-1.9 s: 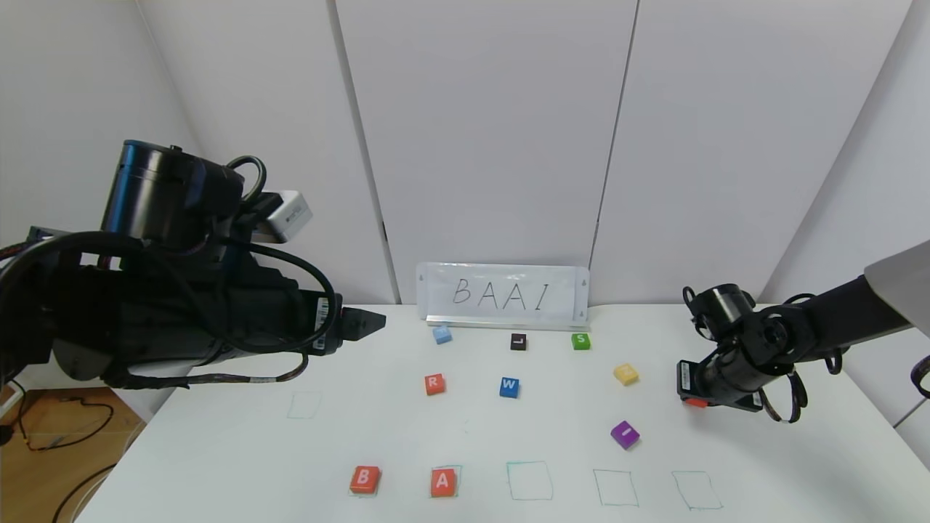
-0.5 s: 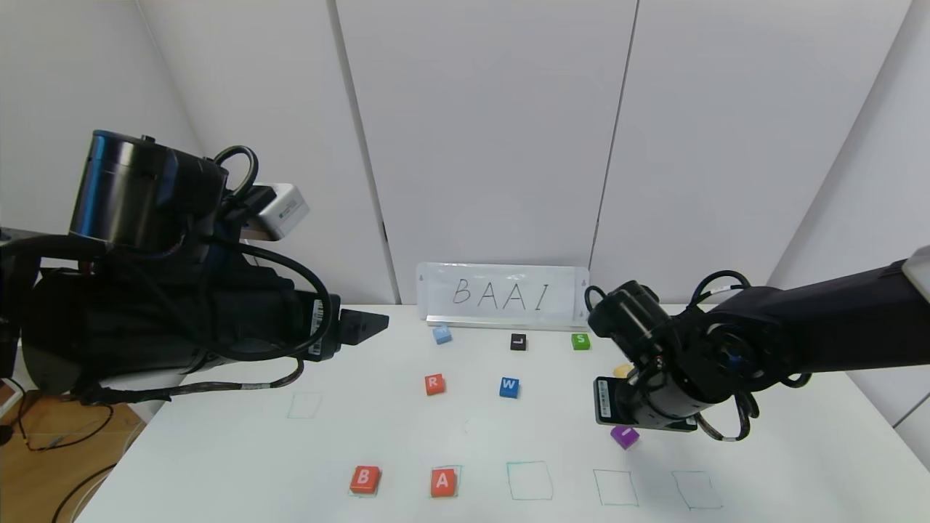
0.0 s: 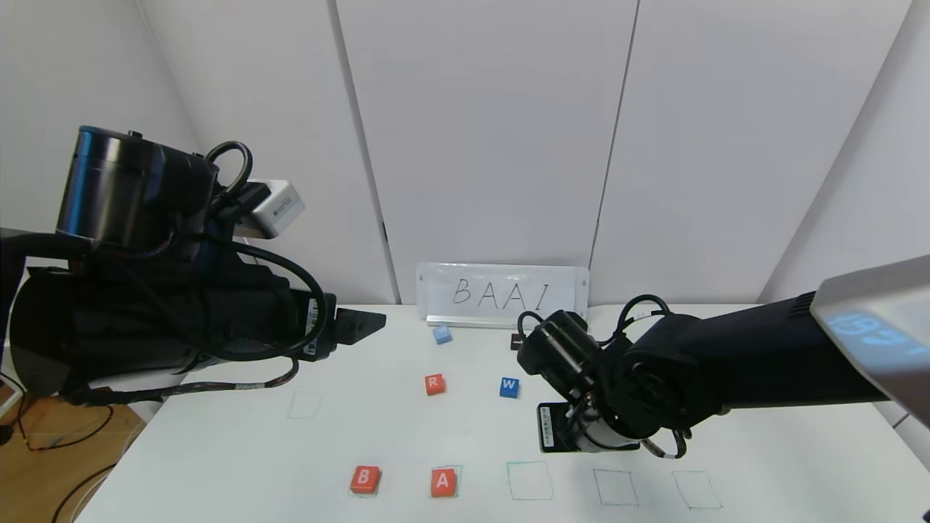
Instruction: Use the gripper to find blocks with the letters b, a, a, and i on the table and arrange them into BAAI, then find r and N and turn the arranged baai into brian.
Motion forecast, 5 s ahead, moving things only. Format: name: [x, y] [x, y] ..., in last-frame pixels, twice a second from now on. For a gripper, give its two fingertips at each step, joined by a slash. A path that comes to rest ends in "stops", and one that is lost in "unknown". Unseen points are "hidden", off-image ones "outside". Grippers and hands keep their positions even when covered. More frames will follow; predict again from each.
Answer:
robot's left gripper: [298, 308]/[380, 320] [293, 304]/[377, 317] [286, 302]/[370, 319] [282, 303]/[368, 322] [281, 302]/[366, 322] [282, 304]/[367, 325] [287, 307]/[371, 328] [289, 309]/[372, 331] stops
robot's right gripper: [561, 442]/[582, 442] [535, 463]/[556, 462] [528, 478]/[549, 476] [529, 490]/[549, 487] [521, 499]/[542, 496] [523, 500]/[543, 498] [517, 503]/[549, 498] [506, 485]/[562, 480] [530, 468]/[595, 458] [578, 467]/[639, 444] [589, 453]/[644, 429]

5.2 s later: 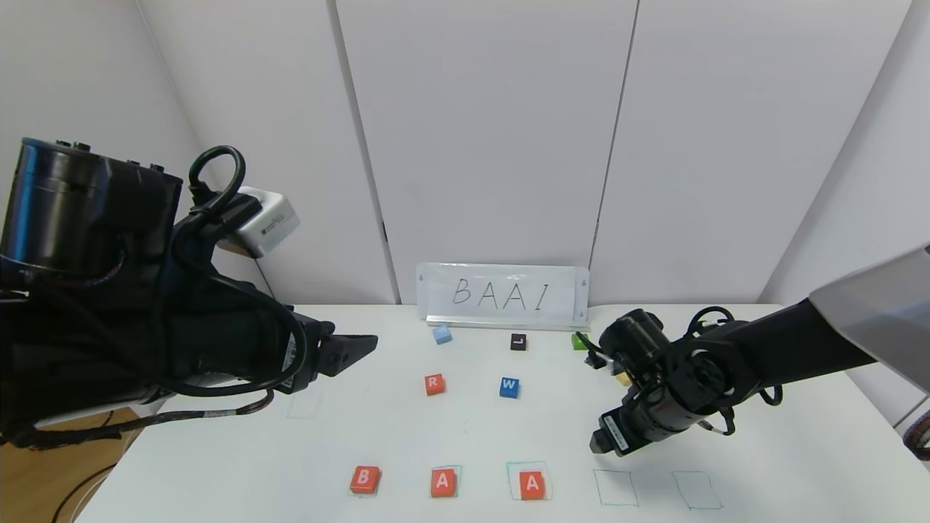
purple letter I block: hidden hidden hidden hidden hidden hidden [620, 456] [628, 473] [623, 484] stops
robot's left gripper: [290, 314]/[372, 341] [293, 319]/[375, 348] [293, 319]/[375, 348] [297, 321]/[378, 351] [298, 322]/[379, 352] [299, 324]/[380, 356] [304, 327]/[382, 360] [301, 326]/[381, 359] [306, 330]/[384, 364] [309, 335]/[386, 371] [312, 338]/[388, 375]
robot's right gripper: [596, 455]/[650, 431] [599, 461]/[651, 436] [601, 464]/[650, 436] [607, 456]/[631, 441] [612, 455]/[625, 446] [613, 459]/[625, 447] [620, 473]/[625, 456] [631, 495]/[629, 473] [628, 507]/[624, 484] [623, 509]/[618, 487] [623, 513]/[617, 485]

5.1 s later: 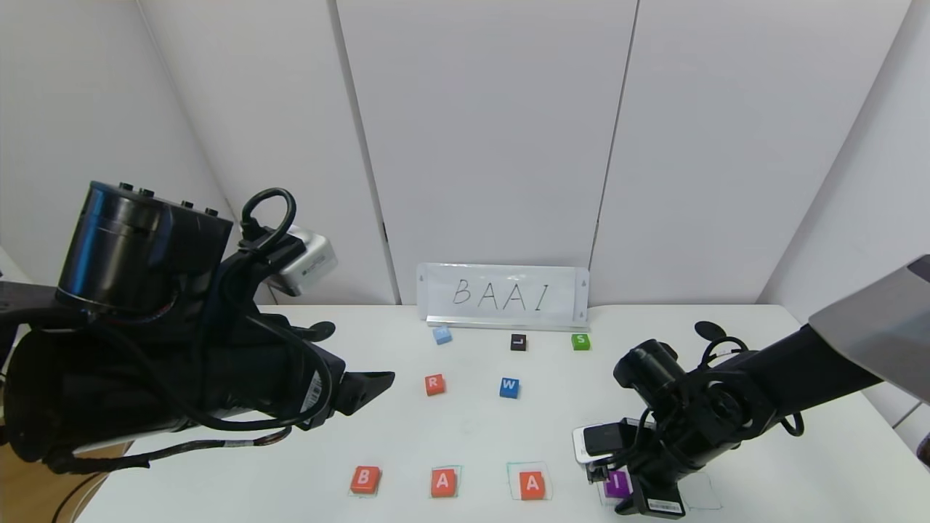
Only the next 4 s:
robot's left gripper: [313, 339]/[389, 377] [313, 339]/[389, 378] [289, 334]/[371, 375] [176, 331]/[274, 350] [56, 338]/[178, 361] outside outside stops
robot's right gripper: [624, 519]/[616, 479] outside/[625, 465] [630, 486]/[662, 434] [687, 416]/[761, 389] [878, 384]/outside outside stops

